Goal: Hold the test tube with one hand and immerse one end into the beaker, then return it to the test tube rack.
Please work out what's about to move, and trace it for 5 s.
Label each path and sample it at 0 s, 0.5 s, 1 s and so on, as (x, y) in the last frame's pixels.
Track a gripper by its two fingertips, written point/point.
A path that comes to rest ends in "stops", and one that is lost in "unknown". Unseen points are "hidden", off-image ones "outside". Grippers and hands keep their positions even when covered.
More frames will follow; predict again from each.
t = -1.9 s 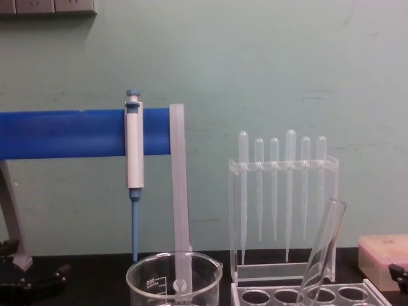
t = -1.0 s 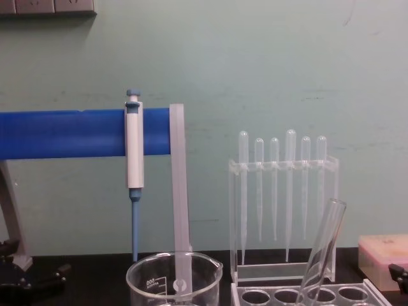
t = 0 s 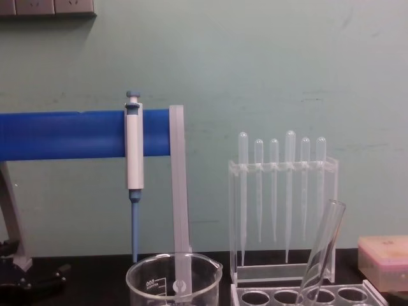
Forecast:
glass test tube with clear liquid: (318, 265) (318, 265) (318, 265) (318, 263) (317, 262) (316, 254) (309, 223) (304, 200) (300, 191) (300, 191) (300, 187)
right black gripper: (357, 305)/(390, 298) (303, 247)/(347, 244) (274, 234)/(316, 236) (278, 230)/(309, 230) (281, 226)/(302, 224) (282, 214)/(295, 212) (274, 173)/(285, 170) (266, 148)/(277, 145) (261, 138)/(272, 136) (260, 139)/(271, 137) (260, 133)/(270, 131)

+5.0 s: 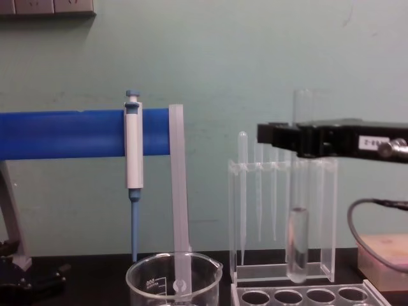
glass test tube with clear liquid: (300, 187) (246, 184) (192, 181) (167, 206) (165, 237) (169, 252) (173, 256) stops
right black gripper: (260, 133)/(270, 131) (208, 132)/(218, 130) (155, 131)/(166, 129) (130, 157)/(142, 153) (126, 192)/(139, 187) (132, 210)/(143, 204) (137, 216)/(149, 210) stops

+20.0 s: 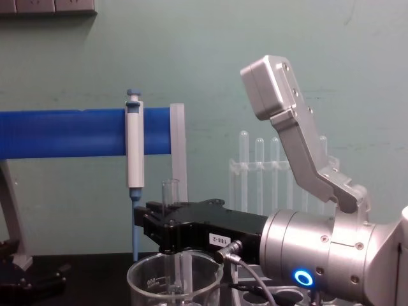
glass test tube with clear liquid: (173, 256) (173, 256) (174, 254) (169, 224) (170, 159) (240, 132) (307, 160) (325, 190) (308, 205) (295, 219) (292, 230)
right black gripper: (137, 216)/(149, 210) (137, 216)/(149, 210) (138, 214)/(150, 208) (131, 176)/(144, 172) (130, 108)/(143, 106) (201, 81)/(212, 80) (266, 108)/(277, 107) (285, 139)/(295, 136) (269, 154)/(280, 151) (258, 169)/(269, 165) (255, 181)/(266, 177)

